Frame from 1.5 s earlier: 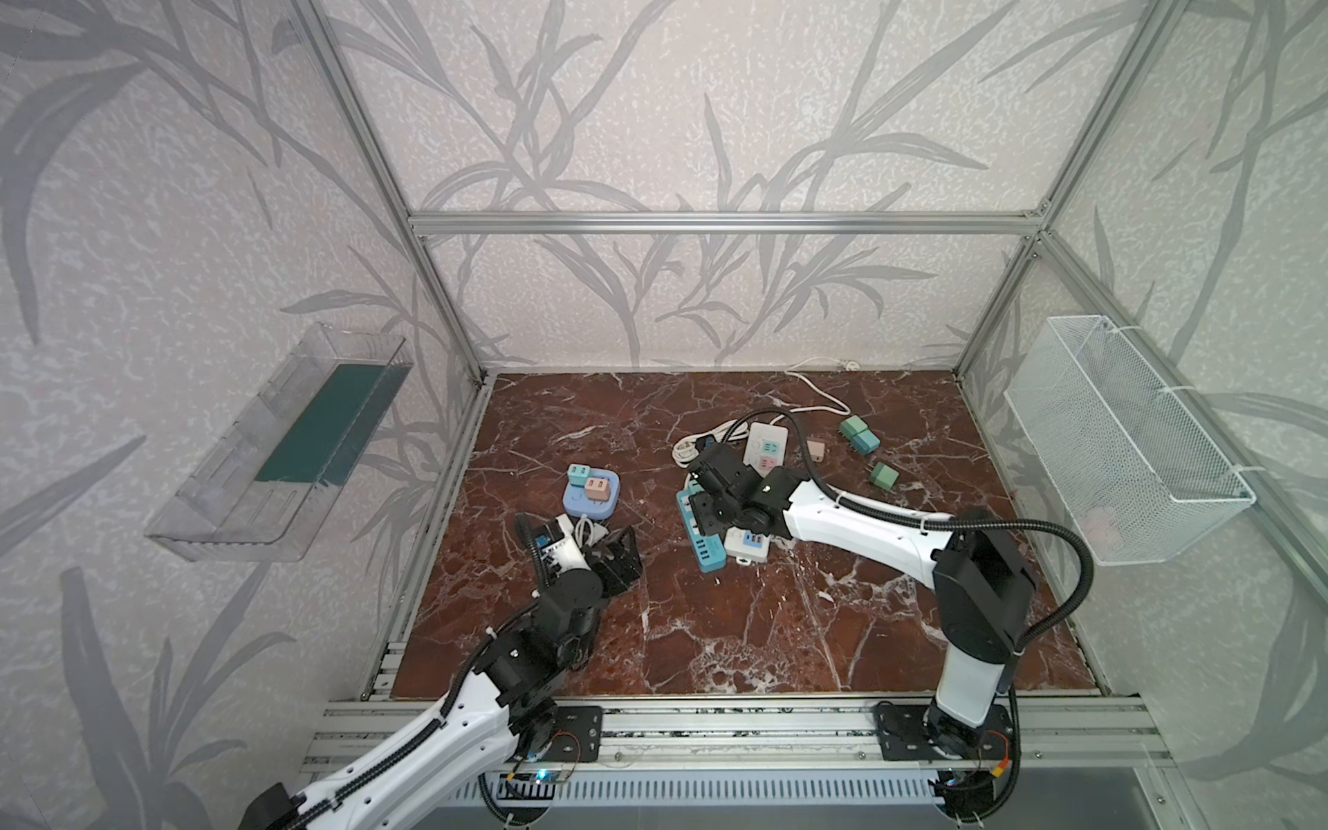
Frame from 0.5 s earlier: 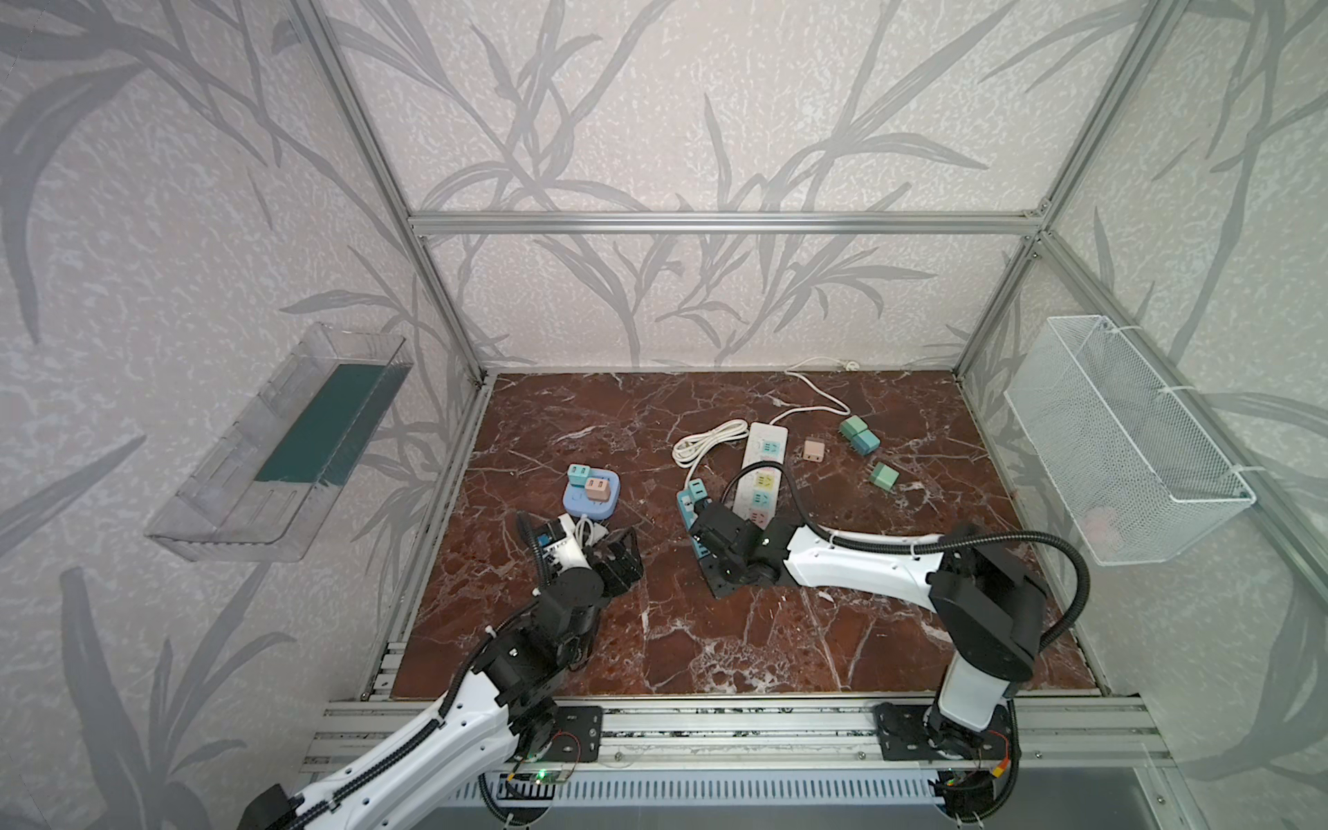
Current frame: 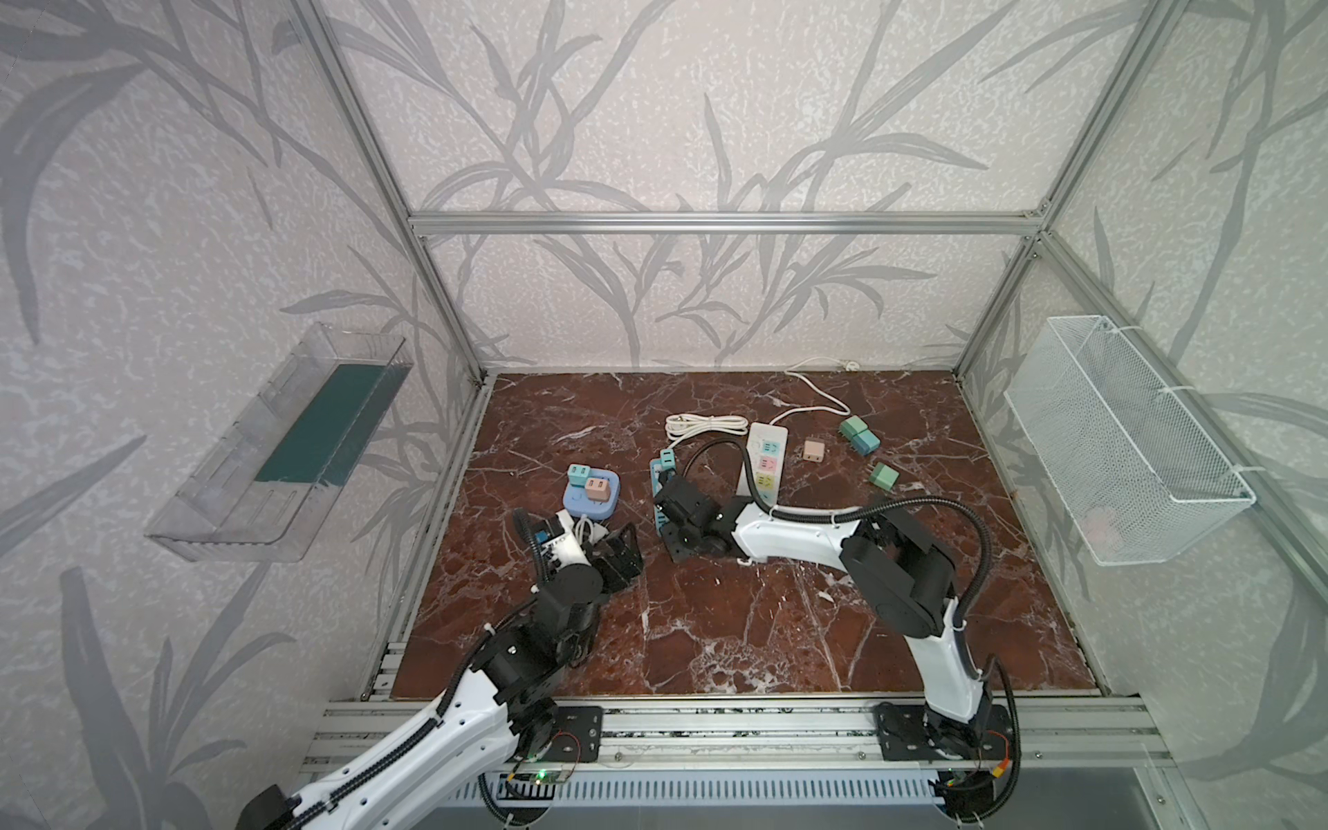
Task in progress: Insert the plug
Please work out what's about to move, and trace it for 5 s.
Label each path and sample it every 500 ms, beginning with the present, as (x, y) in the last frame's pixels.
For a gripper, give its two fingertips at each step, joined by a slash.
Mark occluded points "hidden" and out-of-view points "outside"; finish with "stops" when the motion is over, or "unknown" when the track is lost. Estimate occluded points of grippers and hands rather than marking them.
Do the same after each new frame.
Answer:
white power strip: (757, 494) (757, 494) (757, 494) (757, 494) (757, 494) (766, 507) (782, 516) stops
pink plug: (813, 450) (813, 450) (813, 450) hidden hidden hidden hidden hidden hidden hidden (701, 591)
left gripper: (604, 529)/(631, 523) (652, 511)/(677, 503) (700, 496)/(723, 487) (735, 535)/(770, 539) (733, 544)/(772, 548) (740, 567)/(785, 572) (762, 581)/(812, 582) (696, 545)/(724, 542) (633, 544)/(662, 540) (632, 546)/(661, 543) (647, 545)/(676, 539)
right gripper: (664, 539)/(687, 546) (723, 489)/(744, 499) (779, 442)/(798, 454) (795, 444)/(816, 454) (801, 450)/(824, 454) (832, 456)/(848, 469) (849, 498)/(862, 516) (750, 573)/(768, 593) (690, 620)/(712, 641) (699, 614)/(726, 637) (726, 589)/(747, 612)

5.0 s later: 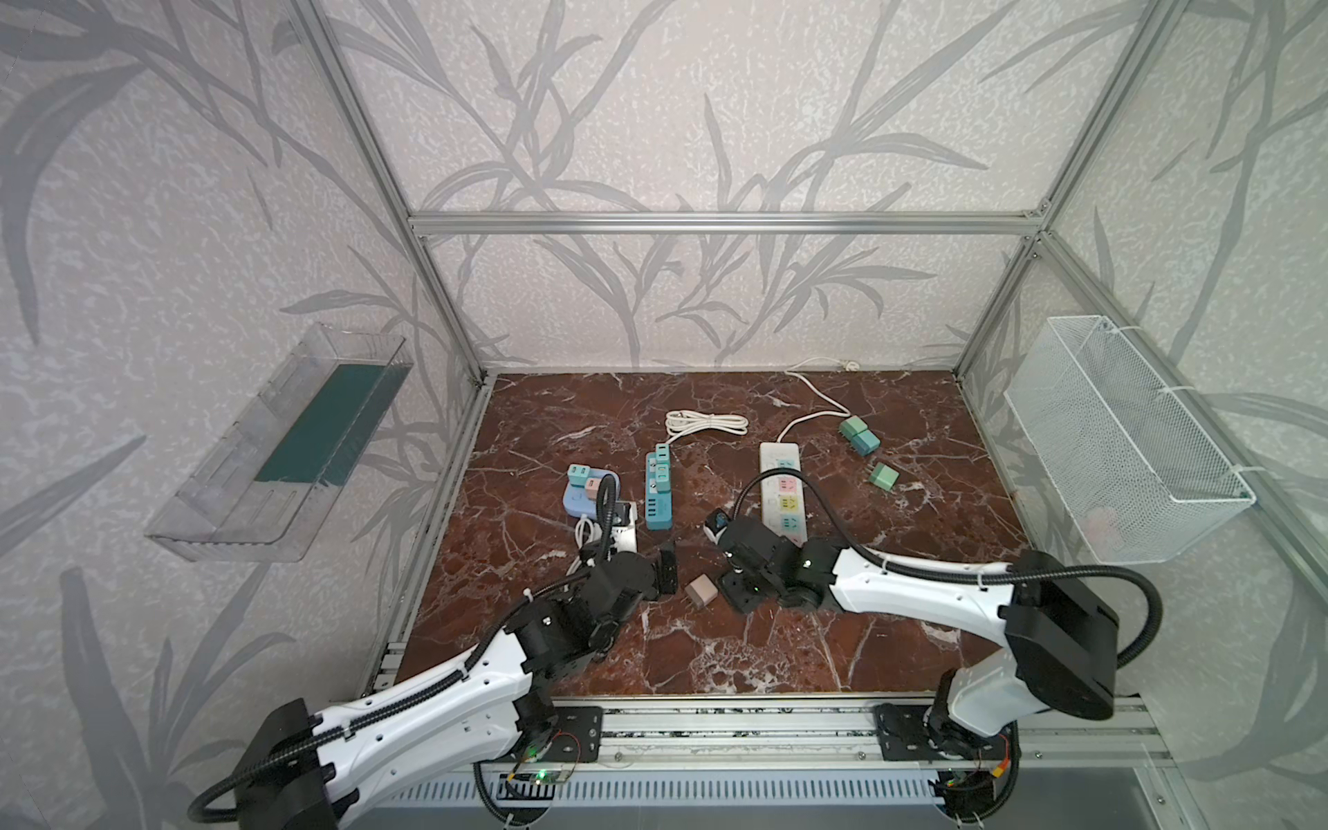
pink plug: (701, 591) hidden hidden hidden hidden (763, 561) (772, 564) hidden hidden hidden hidden
left gripper: (645, 544)/(674, 537) (666, 568)/(693, 568) (687, 592)/(712, 598) (696, 599)/(719, 607) (709, 593)/(728, 597) (753, 562)/(769, 569) (761, 560)/(776, 571) (757, 556)/(776, 569) (687, 535)/(720, 535) (649, 536)/(685, 534) (643, 539)/(678, 537)
right gripper: (724, 589)/(745, 612) (754, 578)/(773, 604) (783, 567)/(800, 597) (795, 562)/(812, 593) (796, 554)/(815, 586) (793, 540)/(815, 575) (772, 544)/(791, 579) (770, 552)/(786, 579) (774, 496)/(791, 527) (773, 459)/(785, 479) (769, 461)/(783, 479)

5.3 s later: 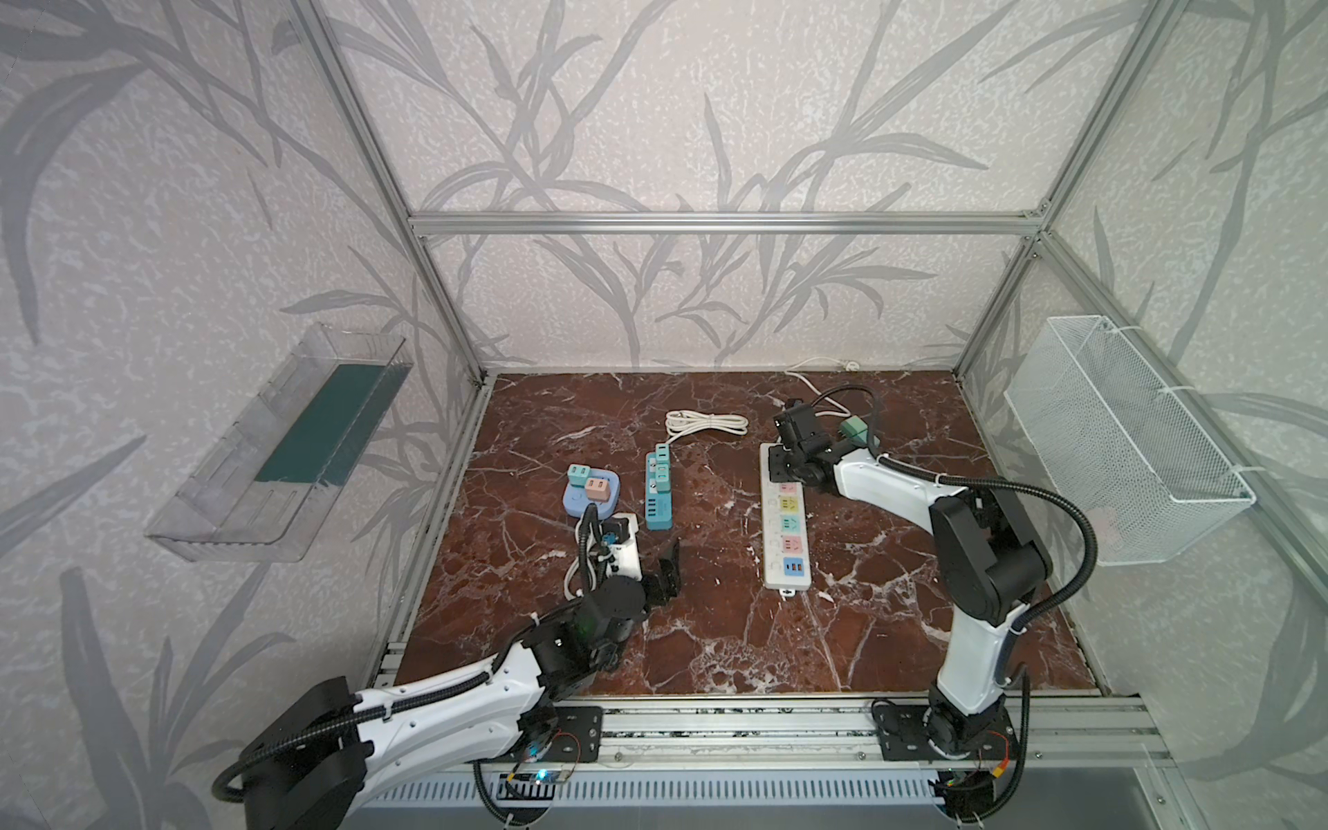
right gripper: (770, 461)/(784, 479) (762, 451)/(778, 468) (761, 450)/(778, 467) (763, 462)/(780, 479) (758, 458)/(778, 474) (753, 456)/(778, 471) (753, 463)/(781, 478) (762, 455)/(786, 471) (774, 441)/(793, 457) (802, 443)/(819, 459) (860, 438)/(876, 456)

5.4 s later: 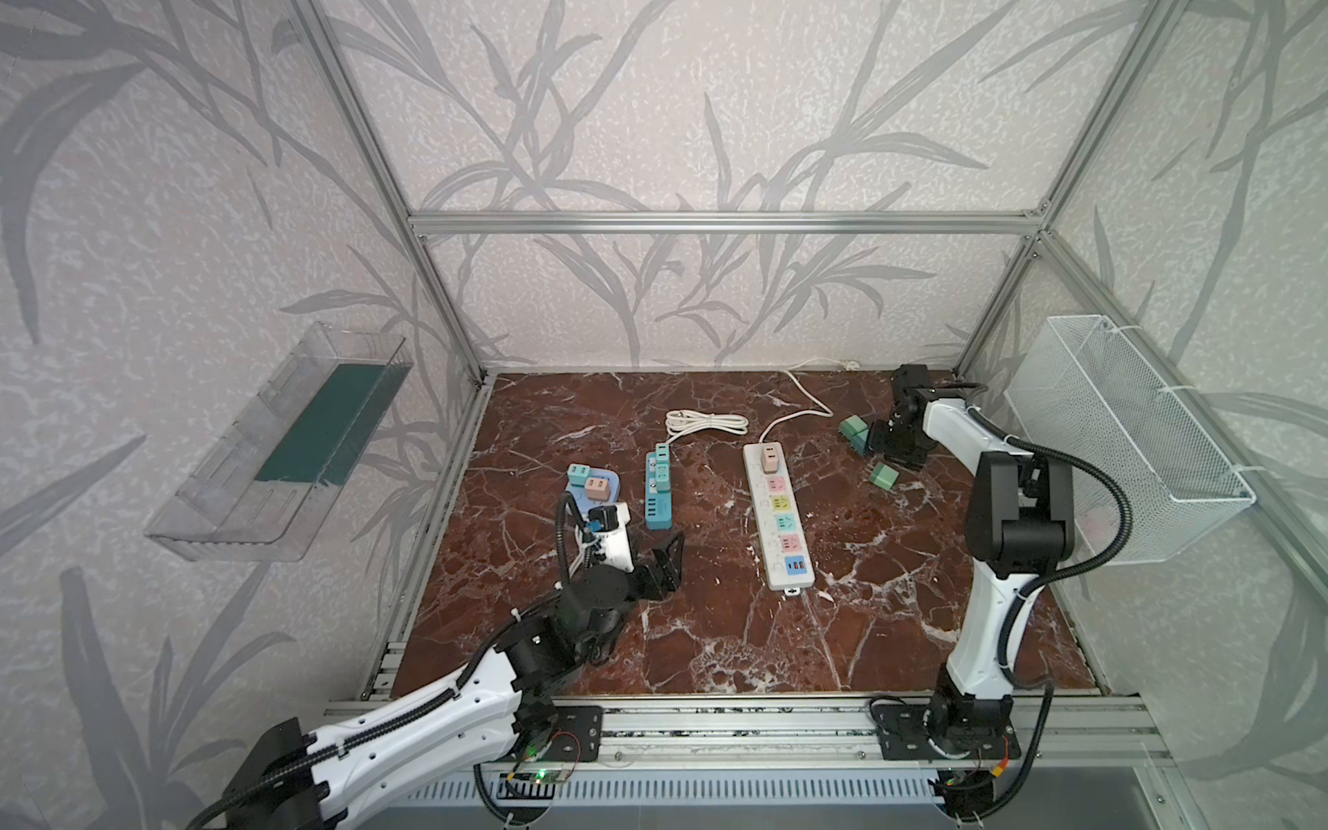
green plug: (884, 477) (884, 477) (884, 479) hidden hidden hidden (722, 581) hidden hidden hidden (758, 571)
left gripper: (647, 533)/(683, 531) (647, 533)/(683, 531) (644, 535)/(680, 531) (618, 530)/(653, 524) (591, 524)/(624, 516) (622, 528)/(652, 523) (667, 536)/(689, 543) (699, 556)/(717, 571) (706, 572)/(729, 580) (722, 577)/(745, 583) (748, 568)/(765, 579)
right gripper: (871, 446)/(894, 465) (871, 469)/(899, 486) (873, 473)/(899, 489) (826, 490)/(847, 509) (762, 516)/(777, 542) (752, 547)/(770, 573) (759, 567)/(778, 596) (789, 560)/(805, 593) (798, 561)/(813, 594) stops

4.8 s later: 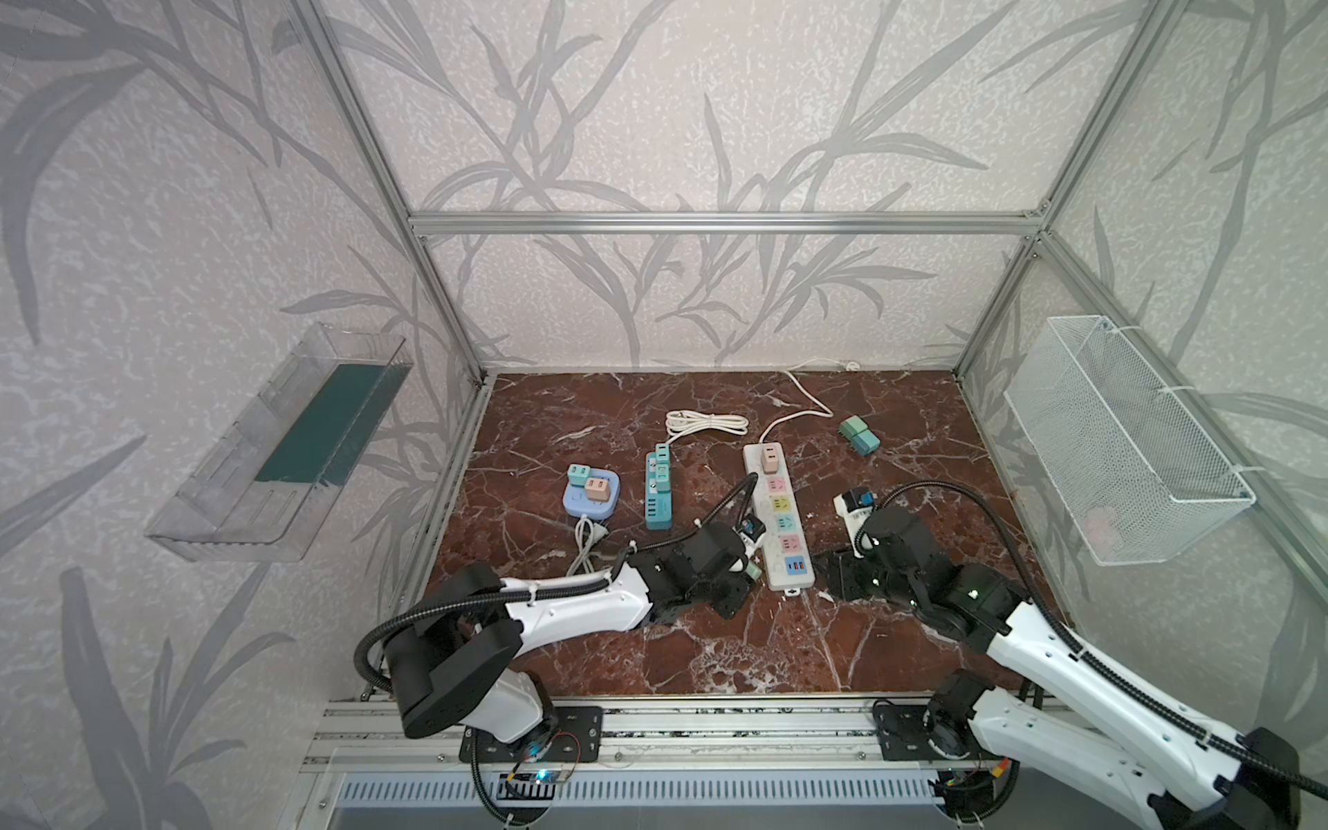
green plug: (751, 571) (768, 571) (777, 569) (776, 541) hidden hidden hidden hidden hidden hidden (774, 477)
left gripper: (741, 571)/(757, 581) (759, 564)/(776, 577) (767, 561)/(782, 575) (734, 556)/(756, 570) (661, 544)/(694, 547) (637, 543)/(672, 542) stops
right gripper: (813, 558)/(832, 596) (782, 562)/(807, 593) (778, 562)/(800, 590) (770, 539)/(792, 566) (764, 495)/(779, 522) (762, 474)/(776, 498) (759, 471)/(776, 492) (758, 471)/(776, 491) (757, 470)/(777, 490) (764, 467)/(780, 490) (774, 448)/(791, 469)

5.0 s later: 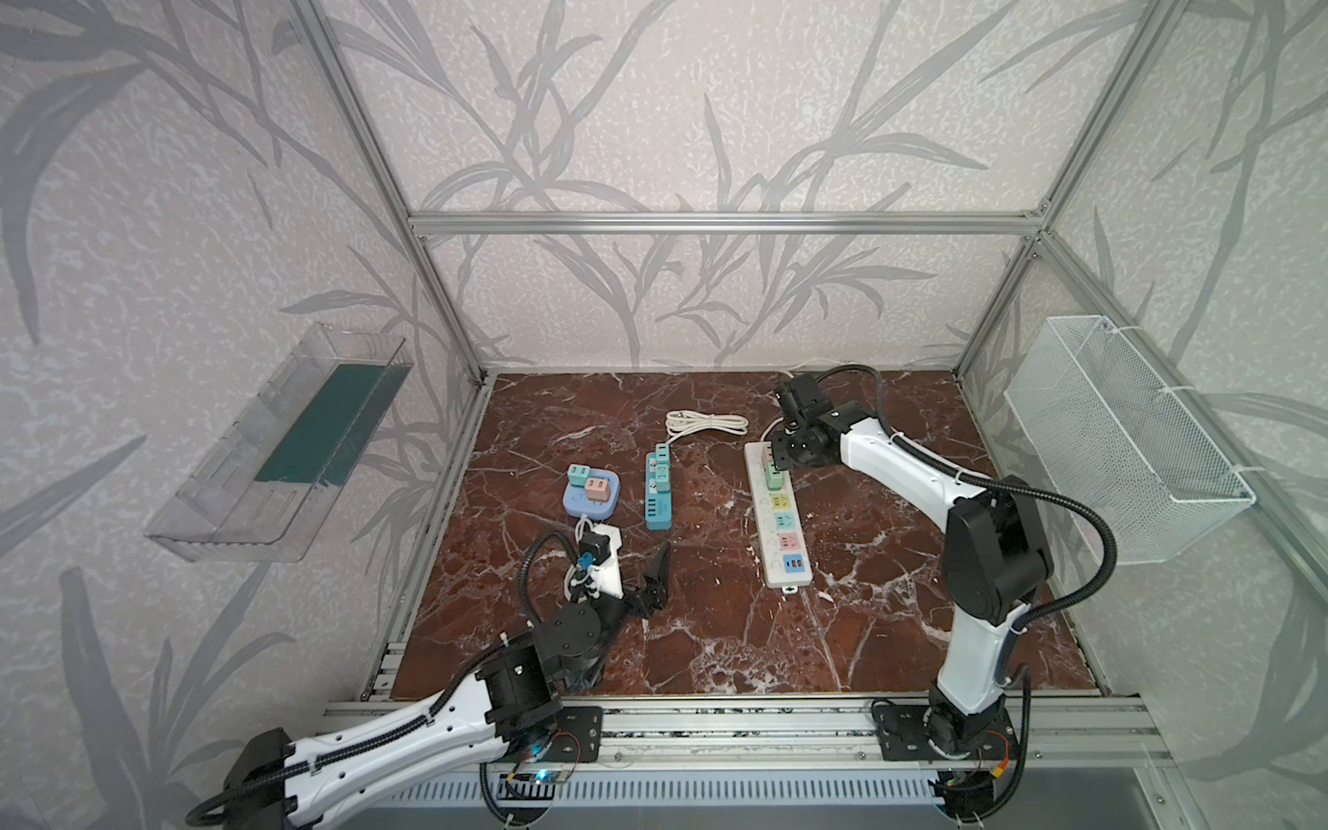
teal plug: hidden hidden hidden (865, 442) (867, 447) (871, 460) (867, 461) hidden hidden hidden (718, 573)
left gripper: (633, 544)/(668, 542) (635, 544)/(670, 542) (635, 544)/(670, 542) (637, 544)/(672, 542) (638, 543)/(673, 541) (639, 542)/(674, 540) (629, 542)/(664, 538) (604, 542)/(639, 535) (598, 551)/(634, 544) (605, 552)/(640, 548) (614, 546)/(650, 542)
right gripper: (774, 448)/(791, 469) (778, 454)/(793, 475) (816, 442)/(832, 462) (841, 430)/(862, 448) (856, 436)/(881, 454) (860, 451)/(883, 468) (856, 453)/(877, 469) (743, 531)/(753, 556) (717, 557)/(731, 580) (703, 566)/(716, 594) (728, 542)/(743, 571)

